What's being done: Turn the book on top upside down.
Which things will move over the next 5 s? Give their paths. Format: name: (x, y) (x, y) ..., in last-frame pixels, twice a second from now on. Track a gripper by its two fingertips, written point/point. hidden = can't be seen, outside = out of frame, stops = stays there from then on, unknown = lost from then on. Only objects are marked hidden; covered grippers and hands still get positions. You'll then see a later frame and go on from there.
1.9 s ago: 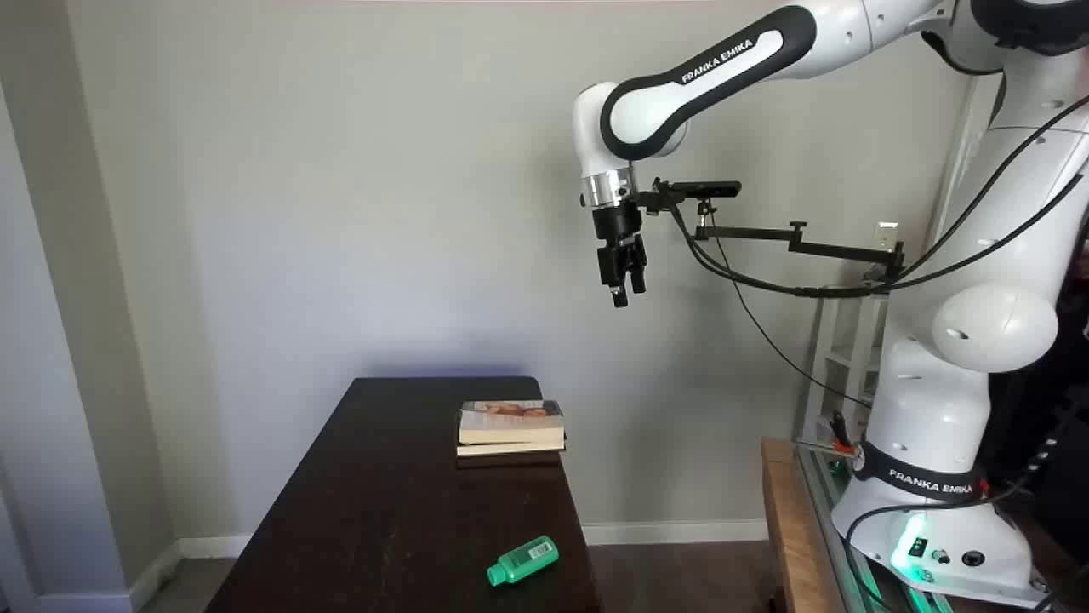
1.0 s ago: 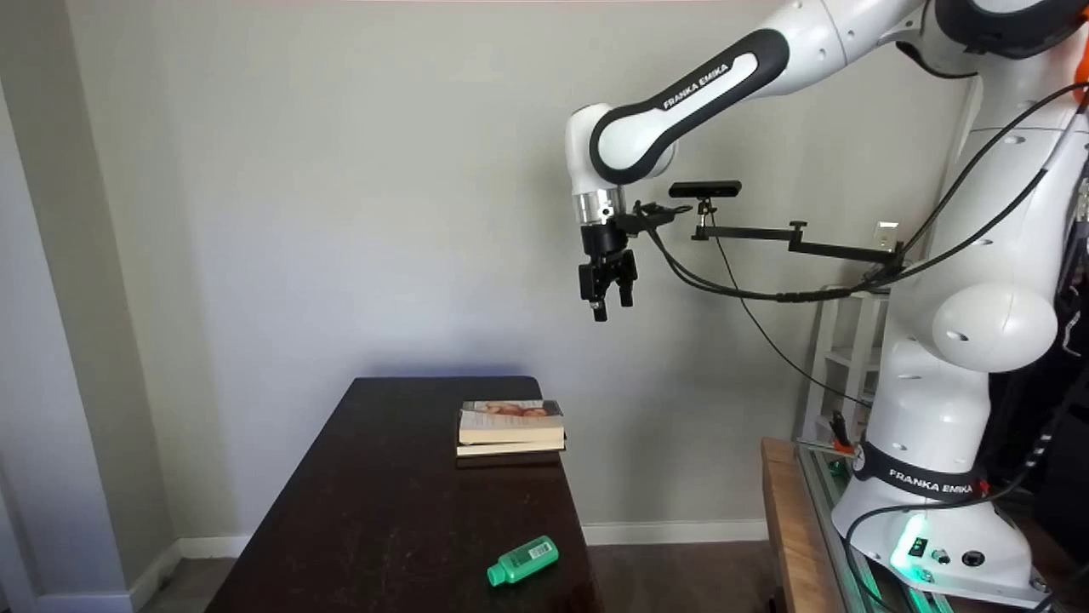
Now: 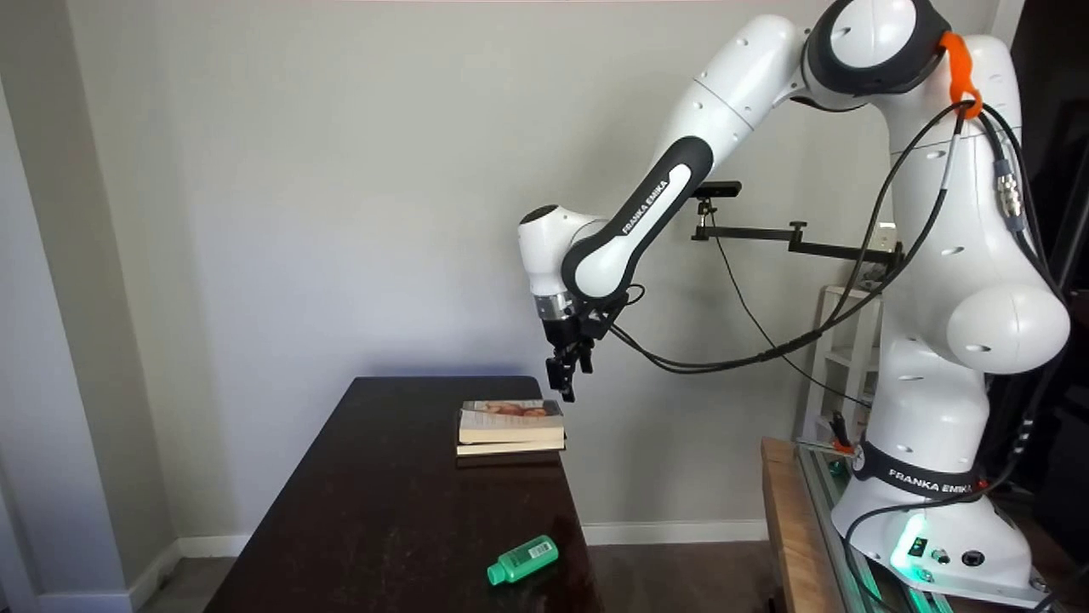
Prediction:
gripper: (586, 373)/(569, 399) (576, 392)/(560, 423) (571, 401)/(554, 435) (564, 406)/(547, 440) (563, 410)/(546, 444) (554, 406)/(537, 440) (558, 379)/(539, 407) (554, 387)/(541, 401) (534, 418)/(533, 419) stops

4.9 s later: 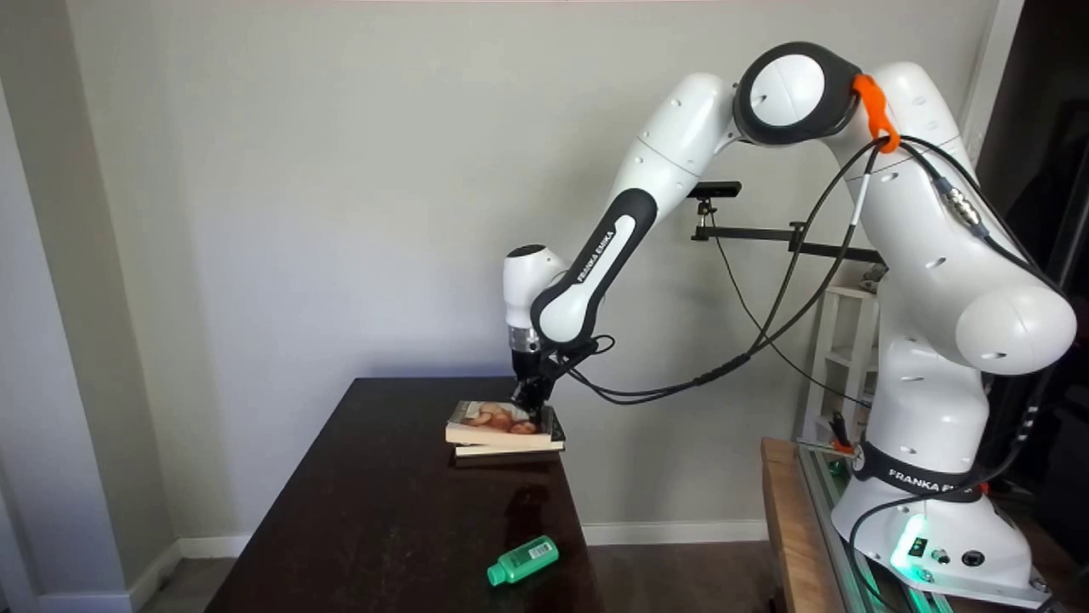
thick paperback book: (500, 424) (500, 424) (500, 424) (500, 424) (500, 424) (500, 424) (501, 422) (502, 419) (499, 421) (497, 417) (491, 447)
gripper: (535, 421)/(535, 421) (539, 411)/(528, 420) (552, 405)/(531, 430) (553, 405)/(533, 439) (550, 409)/(532, 446) (552, 411)/(535, 449) (550, 420)/(539, 444) (546, 425)/(539, 438) (546, 427)/(540, 438) (536, 419)/(530, 428) (543, 375)/(536, 379)

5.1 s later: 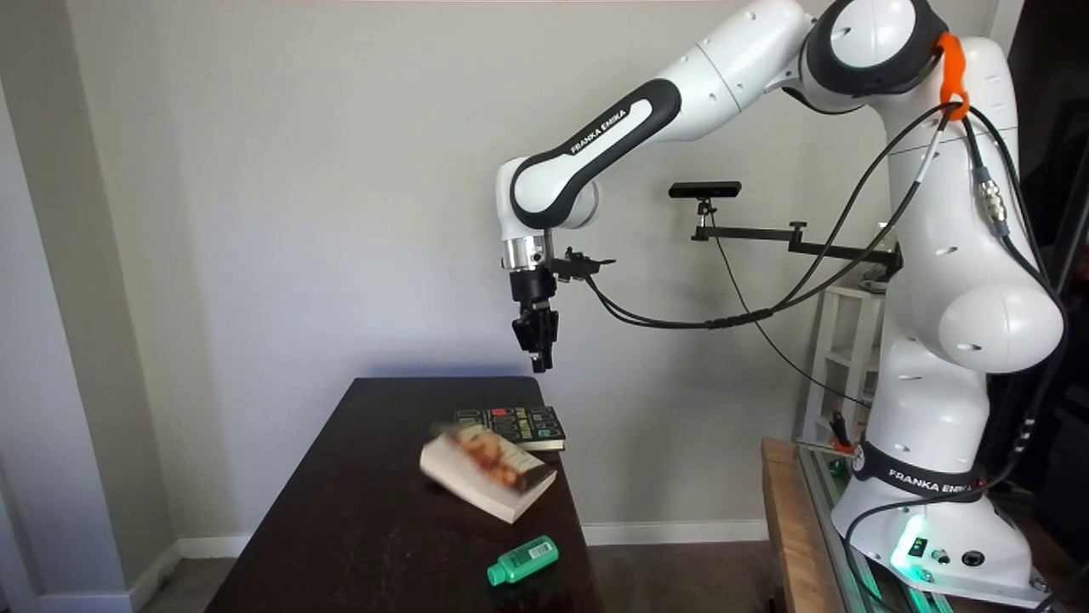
thick paperback book: (487, 472) (477, 487) (475, 490) (475, 490) (475, 490) (475, 490) (475, 490) (475, 490) (474, 487) (473, 483) (468, 469)
gripper: (547, 368)/(541, 371) (556, 363)/(548, 367) (546, 378)/(525, 392) (522, 408)/(503, 435) (504, 433)/(487, 466) (496, 454)/(482, 493) (496, 465)/(485, 510) (495, 470)/(484, 516) (501, 475)/(492, 518) (500, 480)/(495, 500) (498, 462)/(495, 469)

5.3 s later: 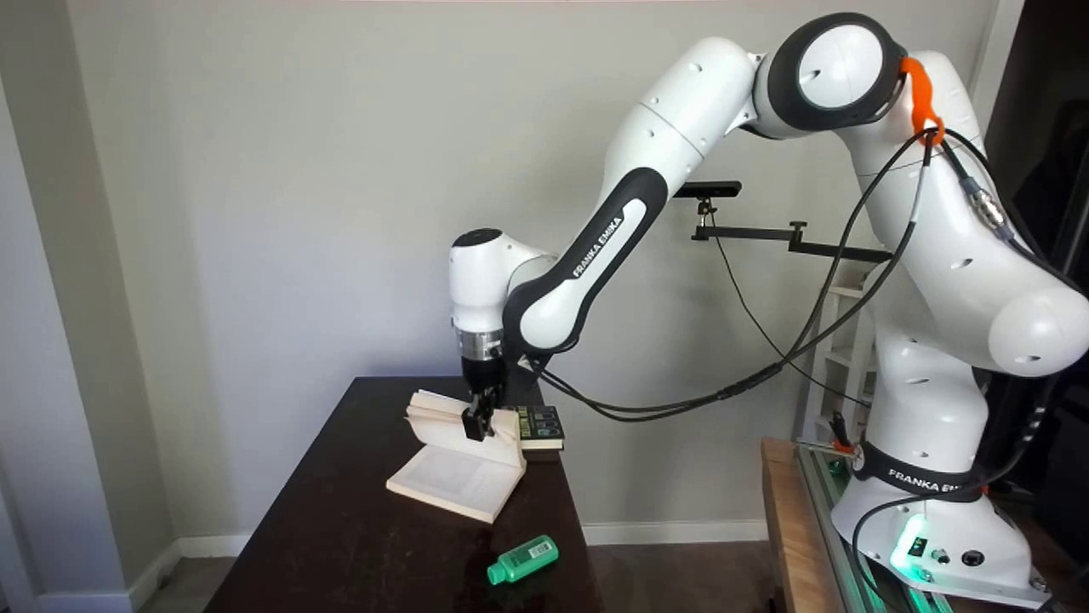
thick paperback book: (463, 456) (484, 417) (505, 377) (532, 349) (527, 355) (516, 364) (499, 377) (495, 392) (499, 414) (499, 422) (499, 423)
gripper: (492, 432)/(488, 439) (487, 377)/(482, 381) (510, 335)/(505, 339) (554, 318)/(551, 323) (549, 317)/(548, 325) (526, 327)/(526, 335) (504, 328)/(506, 336) (506, 357)/(508, 366) (513, 380)/(516, 388) (517, 388)/(521, 407) (523, 386)/(523, 429)

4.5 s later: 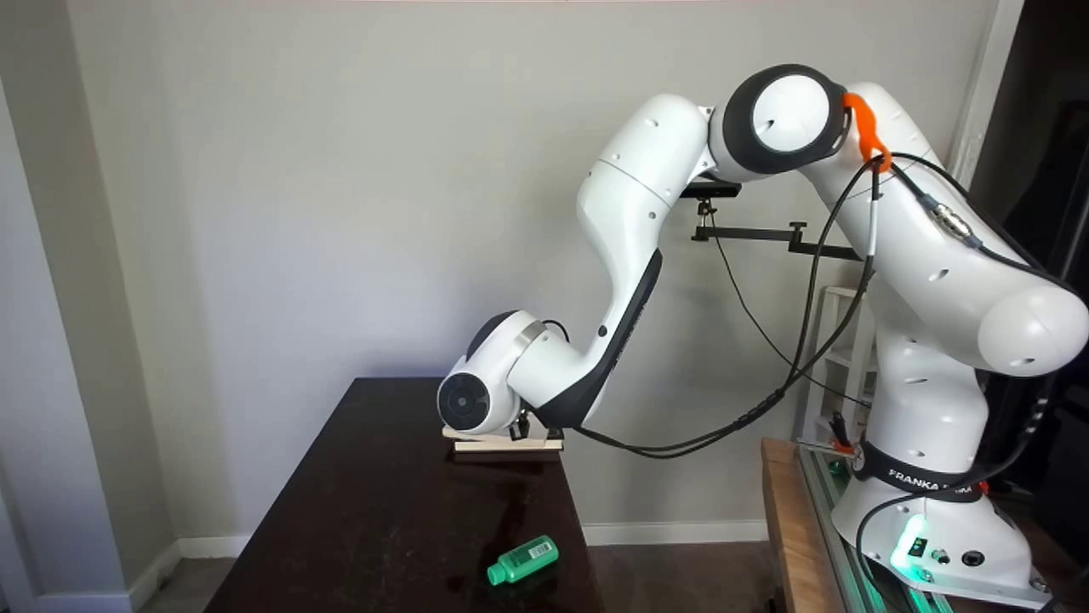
thick paperback book: (499, 422) (499, 423) (500, 424) (500, 424) (500, 424) (499, 419) (501, 398) (507, 394) (514, 394) (532, 401) (531, 402)
gripper: (518, 389)/(522, 409) (524, 386)/(524, 430) (530, 403)/(526, 447) (528, 414)/(523, 457) (529, 418)/(525, 446) (528, 422)/(526, 436) (527, 389)/(523, 398) (544, 368)/(539, 373) (546, 371)/(542, 372) (571, 384)/(569, 383) (567, 383)/(565, 383)

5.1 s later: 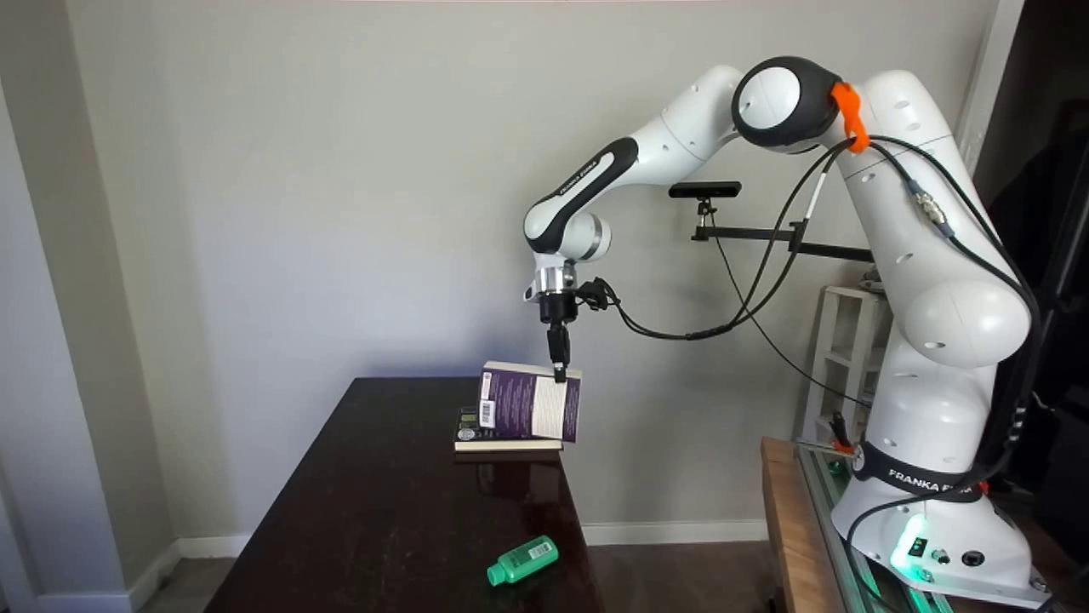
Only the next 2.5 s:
gripper: (565, 383)/(563, 383) (561, 384)/(559, 384) (559, 391)/(555, 392) (555, 384)/(542, 390) (551, 369)/(526, 380) (561, 354)/(531, 369)

